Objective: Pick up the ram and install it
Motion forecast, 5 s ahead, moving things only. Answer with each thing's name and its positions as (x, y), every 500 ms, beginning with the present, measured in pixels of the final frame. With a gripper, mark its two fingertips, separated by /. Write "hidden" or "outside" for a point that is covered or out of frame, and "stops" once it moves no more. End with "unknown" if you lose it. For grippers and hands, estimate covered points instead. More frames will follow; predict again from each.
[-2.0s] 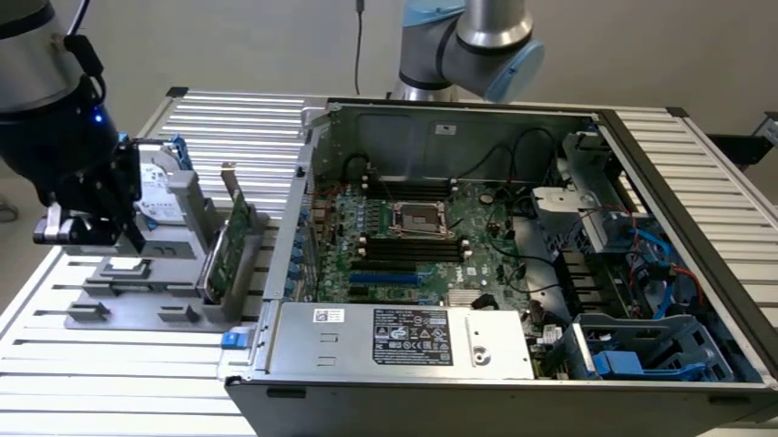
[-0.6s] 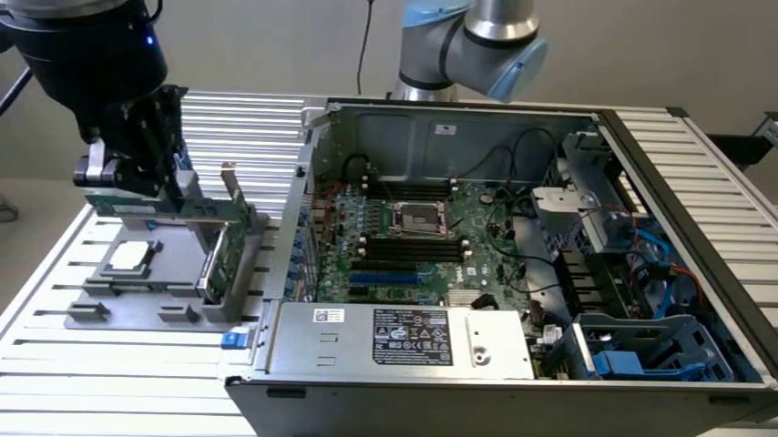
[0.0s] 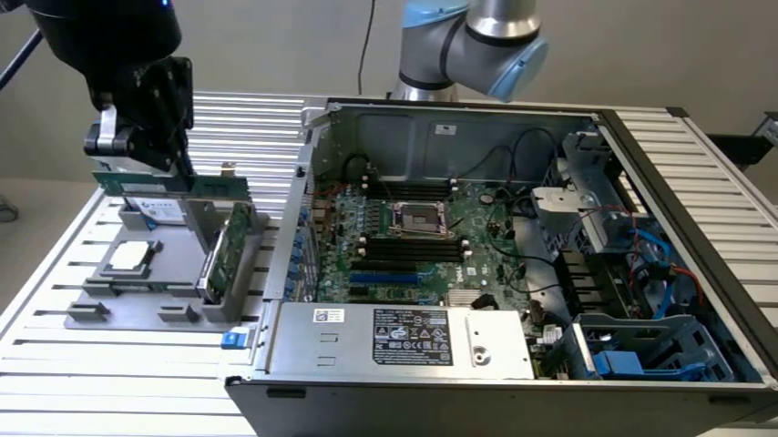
green RAM stick: (171, 186) (184, 176) (206, 171) (232, 169) (259, 167) (285, 165) (311, 164) (337, 162) (354, 160) (370, 158) (382, 158)
gripper: (185, 183)/(184, 186) (197, 170)/(195, 173) (219, 167)/(218, 170) (247, 165)/(246, 168) (273, 163)/(272, 166) (298, 162)/(298, 165) (324, 161)/(324, 163) (348, 158)/(348, 161) (366, 156)/(366, 158) (379, 155)/(379, 157) (391, 155)/(391, 157)

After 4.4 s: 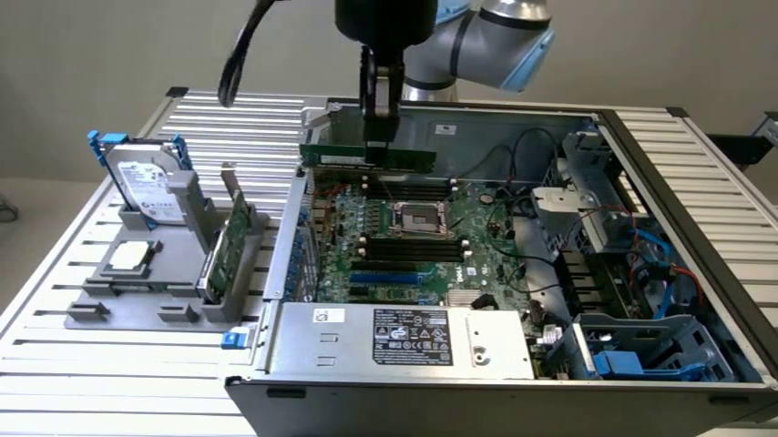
green RAM stick: (367, 158) (379, 158) (391, 158) (404, 158) (418, 159) (427, 161) (431, 164) (430, 166) stops
gripper: (376, 155)/(376, 158) (388, 155)/(388, 157) (399, 155)/(400, 157) (411, 155)/(411, 157) (424, 155)/(425, 157) (437, 156)/(437, 158) (437, 162)/(437, 164) stops

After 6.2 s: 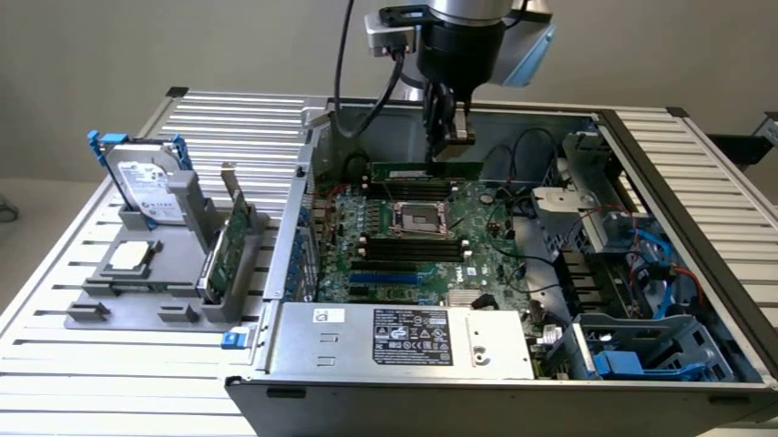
green RAM stick: (425, 172) (424, 177) (423, 182) (421, 187) (420, 194) (420, 203) (419, 211) (418, 218) (418, 224) (417, 228) (416, 233)
gripper: (433, 168)/(433, 170) (432, 171)/(432, 173) (430, 176)/(430, 178) (427, 182)/(428, 184) (426, 189)/(426, 192) (425, 198)/(425, 200) (424, 206)/(425, 208) (423, 214)/(424, 216) (422, 219)/(423, 221) (422, 224)/(422, 226) (421, 229)/(421, 231)

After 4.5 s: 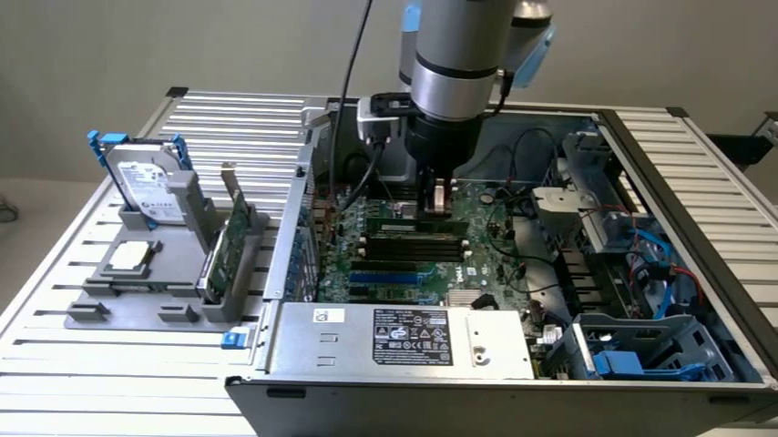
green RAM stick: (417, 228) (416, 233) (415, 237) (415, 242) stops
gripper: (422, 224)/(422, 226) (421, 229)/(421, 231) (420, 233)/(420, 235) (419, 238)/(420, 240) stops

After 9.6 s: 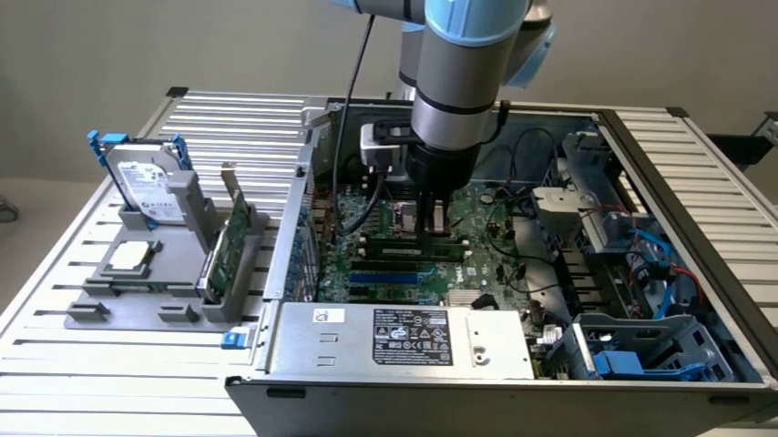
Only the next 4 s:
gripper: (421, 231)/(422, 245) (419, 228)/(420, 240) (416, 231)/(417, 232) (415, 231)/(415, 231) (415, 231)/(415, 231) (415, 231)/(415, 231) (414, 232)/(414, 232) stops

